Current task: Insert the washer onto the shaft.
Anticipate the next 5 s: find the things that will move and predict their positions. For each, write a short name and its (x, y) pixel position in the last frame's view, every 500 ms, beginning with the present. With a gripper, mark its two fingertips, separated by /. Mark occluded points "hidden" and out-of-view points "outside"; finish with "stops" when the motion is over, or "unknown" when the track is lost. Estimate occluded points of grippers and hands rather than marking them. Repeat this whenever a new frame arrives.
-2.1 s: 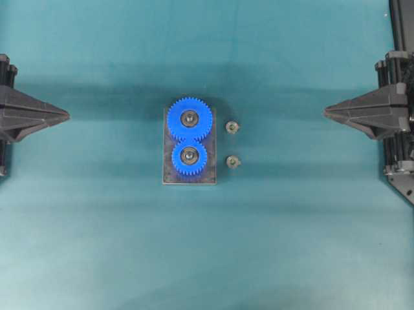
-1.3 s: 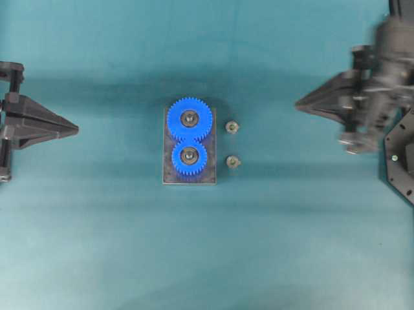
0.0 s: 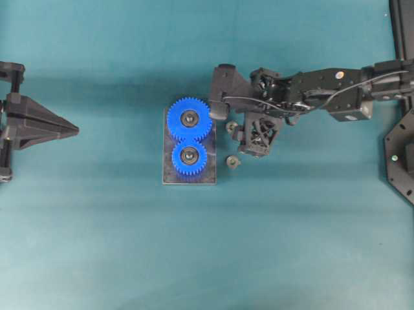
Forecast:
small metal washer: (232, 127) (232, 127) (237, 130) (218, 121) (192, 119) stops
robot's right gripper: (233, 138)/(238, 111) (229, 142)/(233, 117) (236, 138)/(237, 127) (219, 126)/(221, 114) (190, 125)/(192, 112) (190, 128)/(192, 115) (189, 123)/(191, 110) (189, 123)/(191, 110) (191, 123)/(192, 110) (189, 131)/(193, 99) (218, 136)/(221, 102)

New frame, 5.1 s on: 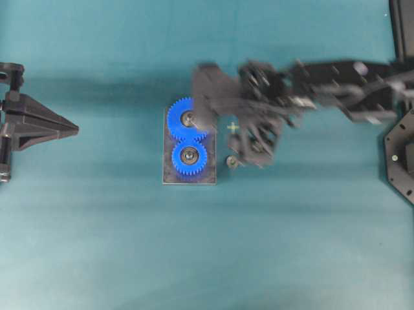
small metal washer: (233, 162) (233, 162) (233, 164) (232, 165) (219, 161) (202, 156) (190, 156) stops
robot's left gripper: (67, 122)/(67, 125) (64, 121)/(64, 124) (61, 120)/(61, 122) (61, 120)/(61, 122) (61, 120)/(61, 122) (61, 121)/(61, 123) (58, 121)/(58, 123) stops
robot's right gripper: (227, 145)/(229, 111) (239, 177)/(237, 146) (232, 176)/(231, 153) (234, 173)/(234, 159) (233, 165)/(233, 152) (197, 156)/(198, 141) (191, 159)/(191, 145) (189, 163)/(189, 149) (189, 163)/(189, 149) (189, 166)/(190, 144) (186, 158)/(189, 123)

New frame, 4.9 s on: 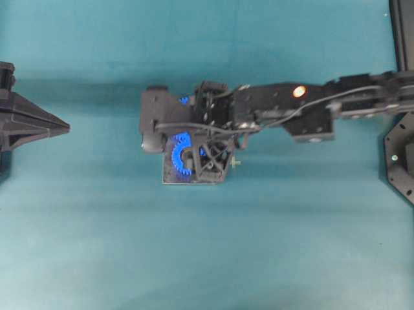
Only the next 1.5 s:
robot's right gripper: (186, 163)/(188, 128) (202, 151)/(204, 115) (223, 142)/(225, 110) (245, 141)/(247, 109)

